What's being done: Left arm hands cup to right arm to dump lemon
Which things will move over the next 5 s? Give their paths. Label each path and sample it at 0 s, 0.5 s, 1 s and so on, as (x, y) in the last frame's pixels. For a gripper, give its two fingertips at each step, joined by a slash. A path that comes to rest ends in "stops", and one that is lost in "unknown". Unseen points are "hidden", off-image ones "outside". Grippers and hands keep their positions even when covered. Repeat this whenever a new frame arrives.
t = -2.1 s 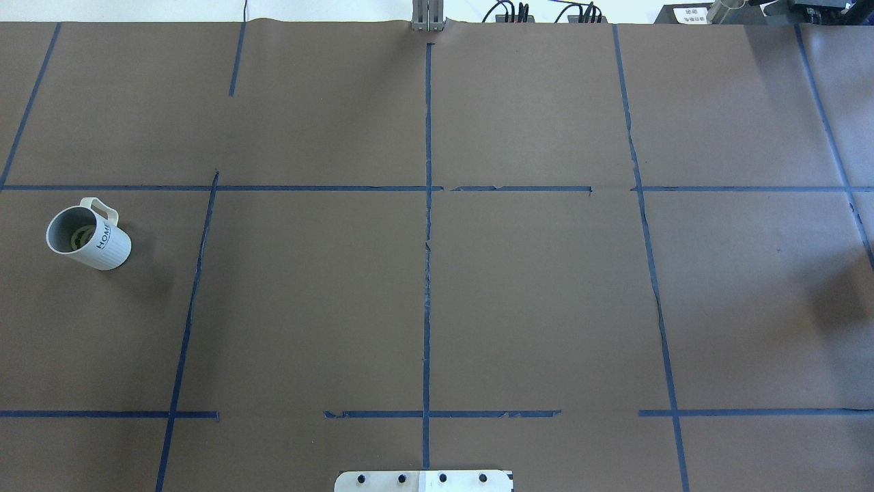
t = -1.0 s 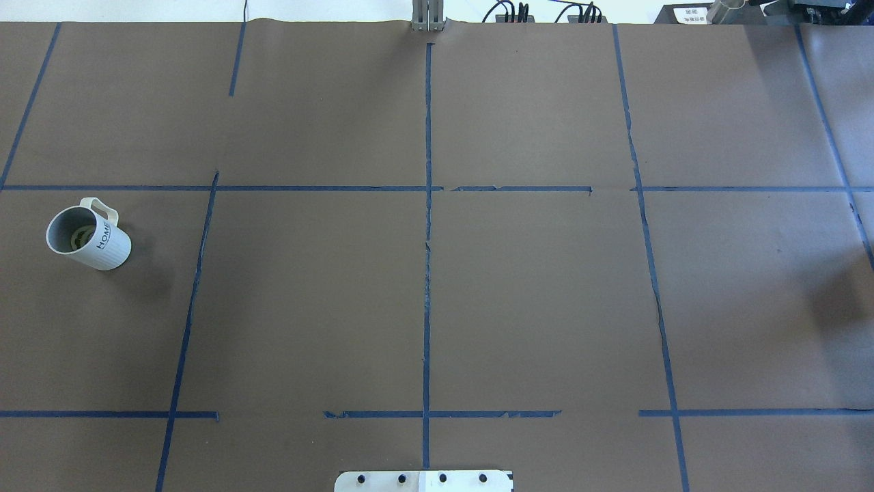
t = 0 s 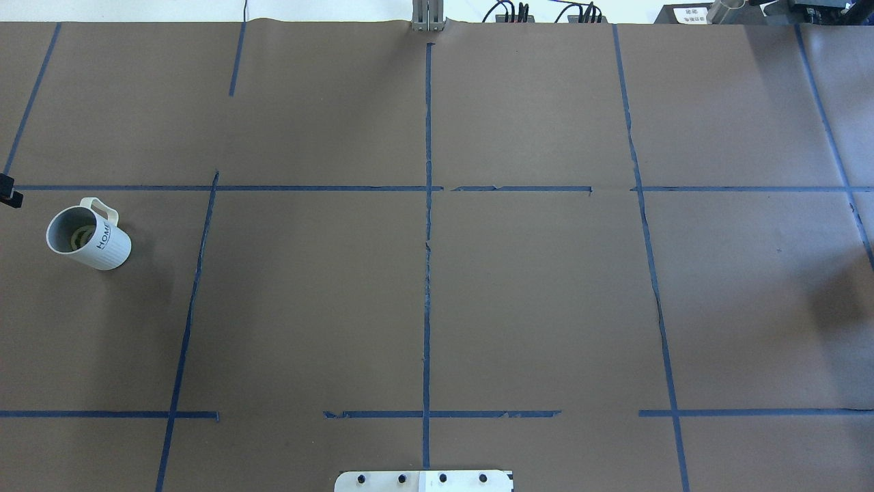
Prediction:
white mug: (90, 236) (90, 236) (90, 236) (90, 236) (90, 236) (98, 233) (123, 209) (176, 168) (238, 132) (299, 110) (347, 96)
lemon slice: (82, 238) (82, 238) (82, 238) (82, 238) (82, 238) (88, 235) (114, 210) (168, 168) (230, 131) (290, 108) (337, 93)
robot's left gripper: outside/(20, 203) (2, 217)/(56, 215) (17, 229)/(70, 228) (28, 235)/(79, 235) (53, 235)/(82, 235) (70, 234)/(73, 234) (93, 208)/(96, 208) (148, 161)/(150, 162) (209, 129)/(212, 129) (271, 107)/(273, 107) (322, 94)/(325, 94)
robot's right gripper: outside outside outside outside outside outside outside outside (789, 123)/(837, 100) (643, 117)/(693, 99) (492, 147)/(544, 135)

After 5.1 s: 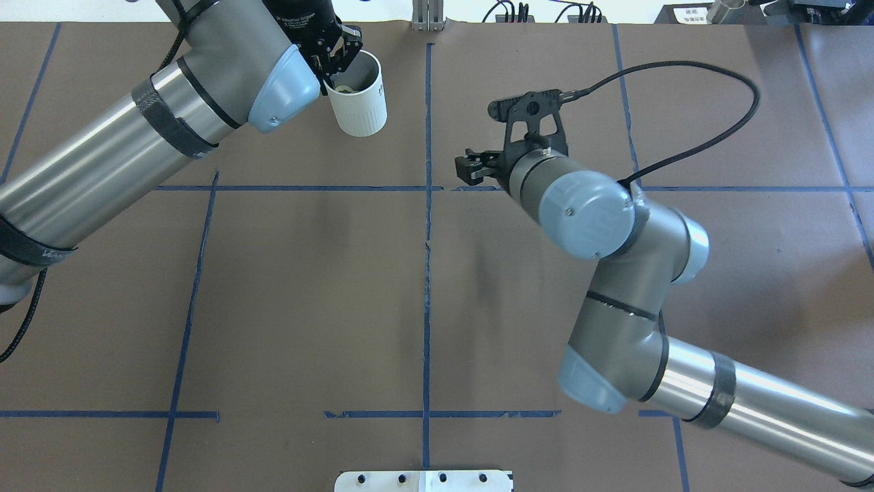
white mug: (356, 93) (367, 96) (378, 100) (391, 107) (399, 120) (408, 133) (411, 140) (411, 143) (411, 146) (410, 149) (409, 153)
lemon slice: (347, 90) (356, 93) (367, 97) (378, 102) hidden hidden hidden hidden hidden hidden hidden
robot's left gripper: (326, 93)/(329, 92) (332, 90)/(335, 90) (351, 100)/(354, 100) (362, 108)/(365, 108) (377, 130)/(380, 130) (381, 139)/(384, 138) (381, 143)/(384, 143) (379, 146)/(382, 146) (385, 152)/(388, 151) (387, 160)/(390, 159) (382, 165)/(384, 165)
robot's right gripper: (469, 154)/(522, 143) (398, 183)/(453, 171) (382, 180)/(440, 169) stops

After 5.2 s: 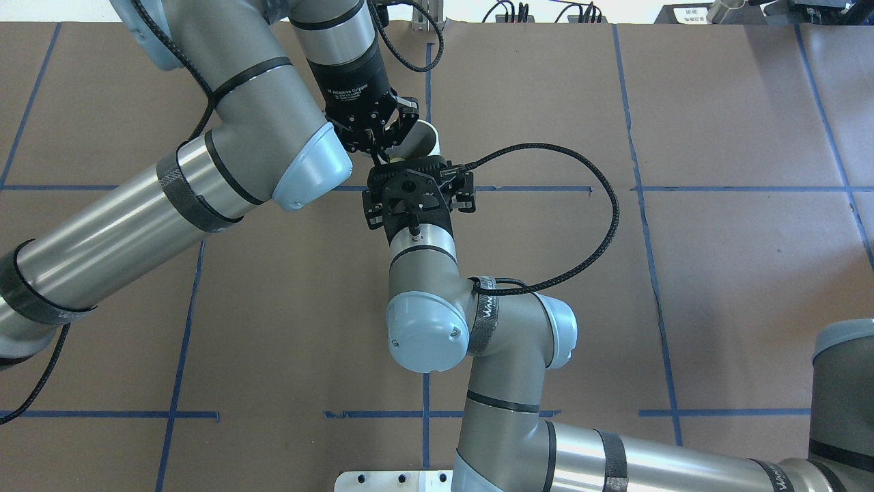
white mug: (408, 154) (408, 154) (409, 156) (417, 159) (457, 156) (534, 150) (647, 164) (760, 178) (854, 201) hidden hidden
robot's left gripper: (382, 166)/(385, 166) (382, 168)/(385, 167) (366, 168)/(400, 162) (318, 131)/(384, 115) (199, 107)/(263, 98) (47, 88)/(107, 94) outside/(46, 119) outside/(32, 134) outside/(33, 132) outside/(37, 129) outside/(39, 128)
robot's right gripper: (387, 176)/(445, 166) (388, 174)/(440, 166) (388, 176)/(440, 168) (392, 183)/(444, 175) (420, 183)/(474, 175) (498, 172)/(554, 165) (608, 176)/(663, 174) (714, 195)/(758, 197) (819, 200)/(848, 209) outside outside

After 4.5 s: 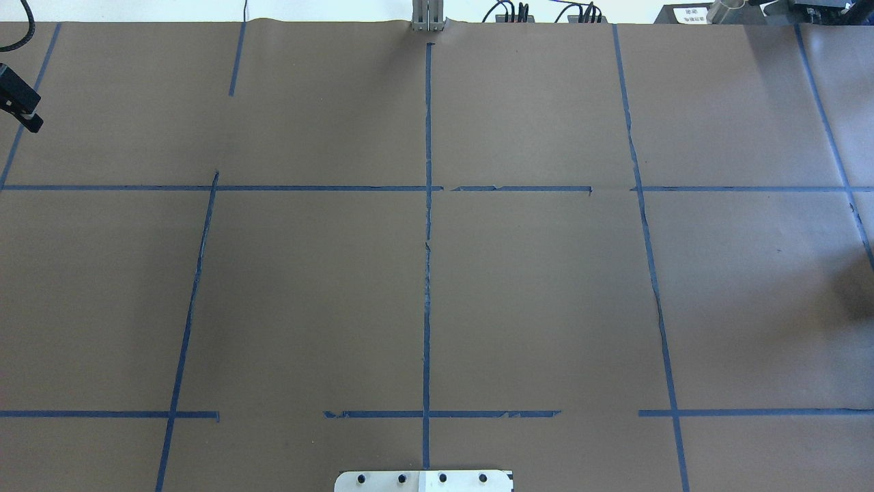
robot's right gripper: outside outside outside outside outside outside outside outside outside outside (844, 111)/(852, 146)

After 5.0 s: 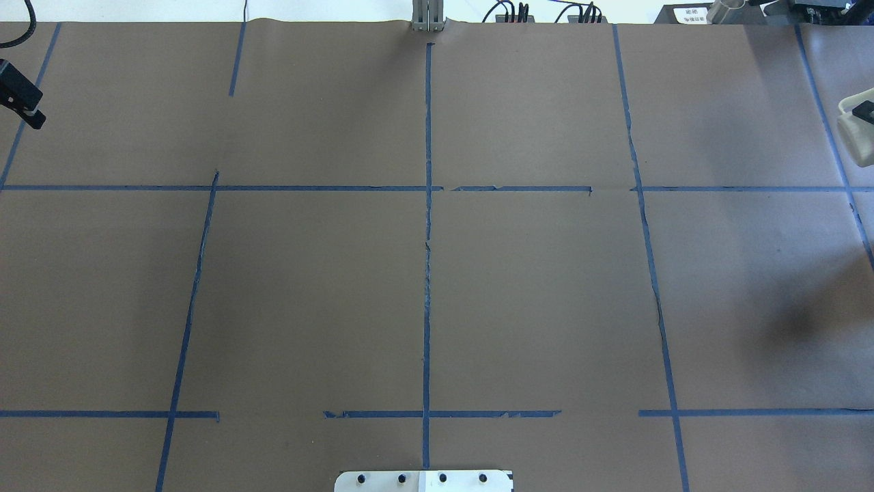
white mug: (866, 127) (756, 110) (626, 115) (522, 119) (450, 120) (401, 125) (374, 134) (366, 136) (362, 142) (362, 146) (362, 150)
robot's left gripper: outside/(40, 125) outside/(42, 123) outside/(59, 117) (56, 109)/(119, 115) (136, 115)/(198, 118) (209, 108)/(270, 109) (252, 103)/(314, 98) (280, 120)/(342, 112) (293, 135)/(353, 128) (300, 152)/(360, 145) (300, 156)/(357, 148)
robot's right gripper: (851, 110)/(856, 146) (735, 111)/(768, 128) (578, 134)/(624, 133) (483, 141)/(531, 137) (430, 144)/(478, 133) (380, 145)/(428, 136) (355, 149)/(404, 144) (345, 151)/(394, 148) (339, 159)/(389, 157) stops

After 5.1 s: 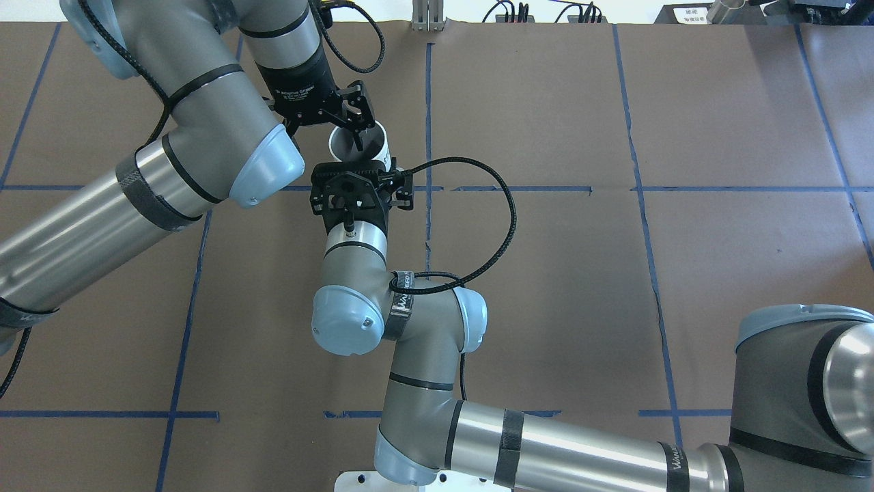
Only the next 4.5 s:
robot's left gripper: (301, 156)/(357, 148) (308, 153)/(363, 143) (308, 154)/(363, 143) (310, 156)/(361, 146) (330, 156)/(345, 154) (329, 157)/(344, 154) (328, 159)/(342, 157) (333, 162)/(340, 161) stops
robot's right gripper: (339, 164)/(389, 162) (339, 167)/(388, 165) (339, 168)/(388, 165) (339, 168)/(388, 165) (338, 167)/(388, 165) (340, 168)/(389, 165) (341, 170)/(389, 164) (341, 170)/(390, 164) (352, 177)/(404, 170) (358, 192)/(410, 185)

